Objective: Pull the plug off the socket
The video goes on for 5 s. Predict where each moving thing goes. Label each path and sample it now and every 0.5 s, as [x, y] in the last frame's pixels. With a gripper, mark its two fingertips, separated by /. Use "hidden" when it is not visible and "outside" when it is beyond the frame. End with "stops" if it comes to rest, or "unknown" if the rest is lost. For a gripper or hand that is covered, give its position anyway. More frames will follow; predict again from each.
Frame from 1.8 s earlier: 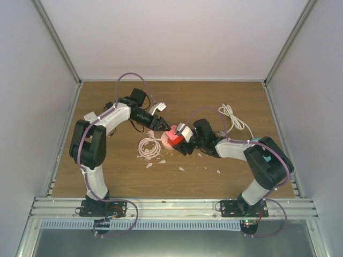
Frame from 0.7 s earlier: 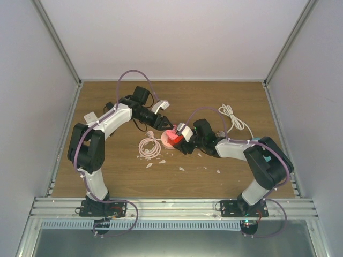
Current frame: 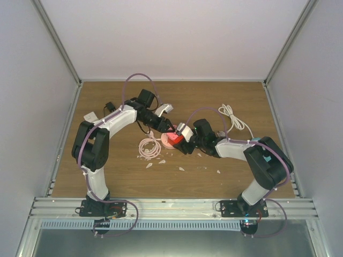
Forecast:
pink square plug adapter: [173, 133] [173, 133] [173, 132] [173, 131] [173, 130] [170, 127] [166, 125] [166, 124] [169, 128] [171, 132] [171, 133]
robot's left gripper: [170, 129]/[175, 131] [170, 133]/[176, 135] [172, 132]/[175, 133] [173, 132]/[174, 132] [174, 131]/[175, 131] [169, 128]/[170, 128] [164, 126]/[165, 126] [164, 123]/[164, 124] [167, 129]/[168, 131] [170, 131]/[170, 133] [169, 133]/[169, 135]
robot's right gripper: [174, 146]/[180, 136] [174, 145]/[180, 136] [174, 145]/[180, 135] [174, 144]/[180, 134] [174, 145]/[181, 135] [172, 146]/[180, 132] [171, 147]/[177, 131] [175, 139]/[179, 124] [175, 135]/[176, 126] [173, 136]/[173, 129] [173, 133]/[173, 131]

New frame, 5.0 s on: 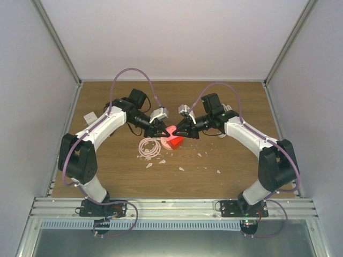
pink square plug adapter: [171, 133] [171, 133] [171, 131] [170, 129] [169, 127] [171, 128] [174, 128] [175, 124] [174, 124] [174, 127] [173, 128]
robot's left gripper: [169, 133]/[169, 135] [166, 131]/[166, 136] [166, 132]/[166, 134] [165, 130]/[165, 132] [164, 129]/[164, 131] [165, 129]/[164, 131] [169, 129]/[168, 131] [170, 125]/[170, 126] [169, 126]/[169, 128] [170, 129]/[170, 131] [169, 130]/[169, 132]
robot's right gripper: [173, 133]/[173, 131] [173, 133]/[173, 131] [176, 135]/[176, 126] [178, 130]/[179, 118] [180, 130]/[180, 117] [181, 128]/[183, 116] [173, 127]/[174, 114] [173, 134]/[173, 120] [174, 135]/[173, 121] [173, 134]/[173, 120] [172, 131]/[173, 119]

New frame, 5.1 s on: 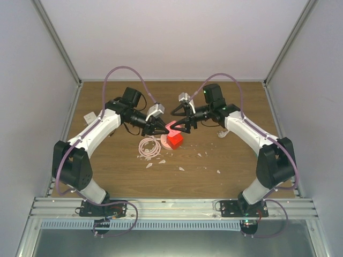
pink square plug adapter: [173, 128] [161, 122] [130, 115] [110, 126] [104, 135] [103, 139] stops
robot's left gripper: [169, 130]/[169, 132] [155, 123]/[156, 125] [126, 119]/[127, 119] [104, 131]/[106, 131] [100, 139]/[102, 139] [96, 142]/[102, 141] [90, 130]/[102, 133] [117, 124]/[126, 133] [138, 130]/[143, 138] stops
robot's right gripper: [171, 127]/[172, 114] [174, 117]/[177, 101] [183, 113]/[190, 96] [185, 118]/[192, 101] [185, 120]/[191, 105] [184, 124]/[190, 109] [184, 124]/[189, 110] [178, 129]/[184, 116] [171, 140]/[178, 126] [168, 144]/[177, 131] [171, 143]/[178, 132]

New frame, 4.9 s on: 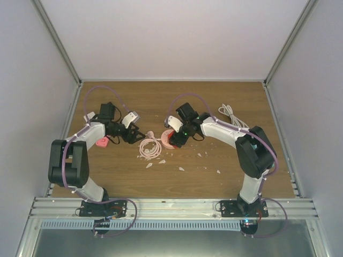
red cube plug adapter: [176, 139] [180, 141] [181, 142] [181, 142] [183, 139] [184, 134] [187, 128] [194, 103] [192, 101] [190, 103] [187, 104]
round pink socket: [171, 139] [174, 142] [175, 144] stops
coiled pink cord: [150, 147] [155, 155] [158, 157] stops
robot's left gripper: [138, 129]/[145, 137] [154, 131]/[159, 137] [167, 136]/[173, 143] [168, 137]/[174, 144] [169, 135]/[175, 143] [169, 134]/[175, 143] [155, 118]/[164, 127] [158, 94]/[167, 112] [178, 95]/[185, 115] [183, 96]/[191, 114] [184, 97]/[190, 112]
robot's right gripper: [170, 143]/[177, 132] [176, 145]/[181, 136] [177, 147]/[182, 137] [178, 147]/[183, 137] [179, 148]/[184, 138] [178, 145]/[183, 135] [185, 130]/[191, 121] [192, 105]/[198, 99] [189, 102]/[193, 98] [186, 104]/[189, 100] [185, 104]/[189, 101]

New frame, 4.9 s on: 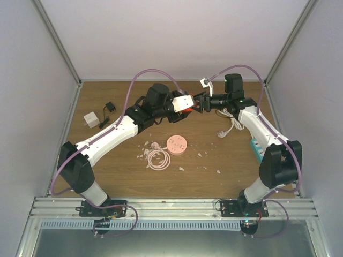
red cube plug adapter: [189, 103] [170, 108] [149, 114] [122, 135] [102, 147] [83, 145] stops
robot's left gripper: [184, 97]/[190, 112] [172, 104]/[177, 117] [138, 113]/[146, 123] [112, 135]/[121, 143] [97, 145]/[106, 153] [75, 144]/[85, 150] [73, 141]/[84, 145] [74, 141]/[88, 146] [75, 130]/[92, 137] [86, 115]/[103, 124] [89, 113]/[106, 122]
robot's right gripper: [185, 104]/[188, 101] [186, 108]/[191, 101] [187, 115]/[192, 103] [187, 120]/[191, 108] [184, 124]/[188, 111] [183, 125]/[187, 112] [182, 125]/[186, 113] [175, 131]/[178, 117] [164, 141]/[164, 126] [157, 151]/[157, 137] [156, 148]/[157, 133]

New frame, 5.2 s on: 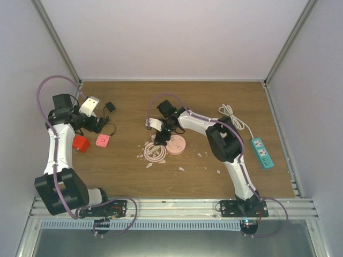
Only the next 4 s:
round pink socket: [176, 145] [176, 141] [190, 151] [206, 162] [222, 163] [233, 159] stops
coiled pink cord: [155, 152] [165, 127] [181, 136] [195, 146] [211, 147] [223, 143] stops
robot's left gripper: [89, 113]/[107, 121] [92, 112]/[109, 120] [96, 110]/[112, 119] [99, 109]/[115, 118] [98, 108]/[114, 117] [97, 102]/[114, 111] [91, 74]/[109, 82] [94, 61]/[111, 67] [111, 85]/[127, 89]
robot's right gripper: [155, 144]/[158, 130] [169, 125]/[173, 118] [184, 131]/[186, 127] [198, 143]/[200, 138] [216, 145]/[218, 140] [227, 136]/[232, 129] [226, 121]/[235, 108] [225, 81]/[238, 67] [218, 89]/[231, 81]

